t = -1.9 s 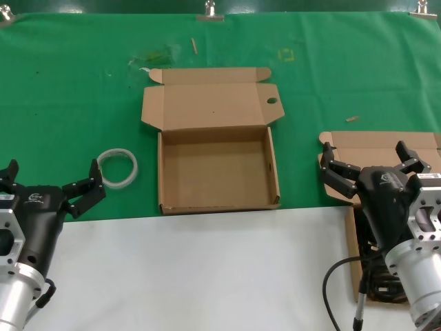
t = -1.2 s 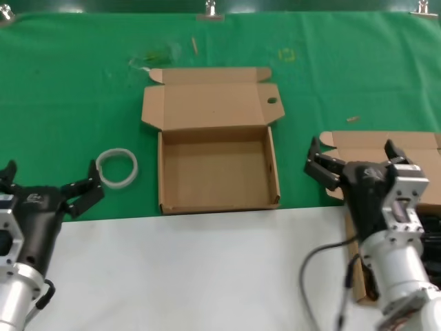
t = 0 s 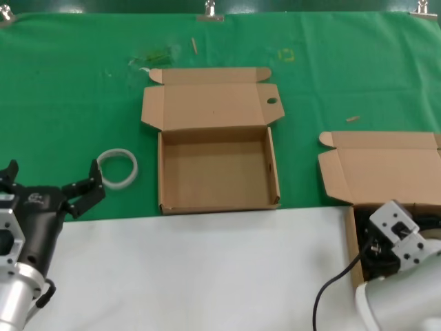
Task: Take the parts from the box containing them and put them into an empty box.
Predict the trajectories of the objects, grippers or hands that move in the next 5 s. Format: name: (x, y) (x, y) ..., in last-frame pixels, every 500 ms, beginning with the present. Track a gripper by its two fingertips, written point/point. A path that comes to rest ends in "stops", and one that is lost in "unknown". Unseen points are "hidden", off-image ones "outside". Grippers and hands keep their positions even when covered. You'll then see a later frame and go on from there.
bundled black power cord: (403, 234) (403, 234) (403, 234) (404, 224) (406, 199) (408, 174) (363, 143) (291, 124) (260, 128) (255, 140) (263, 143)
robot's right gripper: (407, 258)/outside (410, 268)/outside (422, 262)/outside (429, 248)/outside (427, 236)/(436, 223) (427, 197)/(433, 190) (366, 147)/(370, 140) (299, 136)/(304, 129) (202, 118)/(207, 111) (247, 148)/(252, 141) (256, 150)/(261, 144)

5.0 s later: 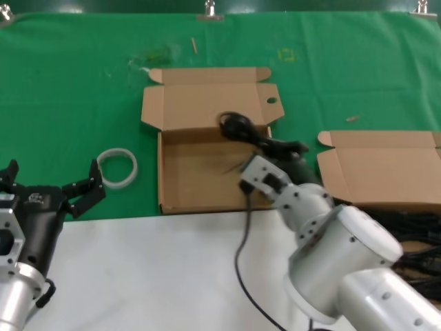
bundled black power cord: (263, 143) (168, 135) (206, 143) (243, 151) (259, 154) (243, 149) (199, 143) (204, 159) (211, 158) stops
robot's right gripper: (256, 150)/(261, 144) (168, 146)/(174, 139) (181, 156)/(186, 149) (259, 166)/(263, 160) (261, 164)/(266, 158) (242, 159)/(247, 152) (200, 154)/(206, 147) (194, 154)/(200, 148) (189, 162)/(207, 142) (186, 159)/(227, 125) (202, 142)/(263, 111)

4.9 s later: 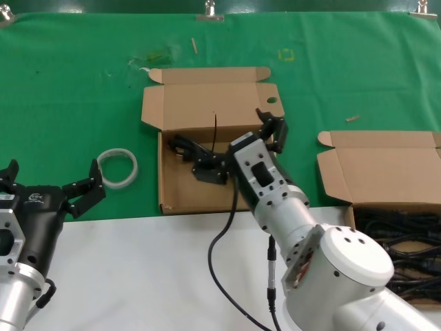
robot's right gripper: (198, 145)/(255, 113) (228, 130)/(295, 108) (269, 126)/(338, 114) (312, 135)/(383, 129) (334, 144)/(405, 141) stops

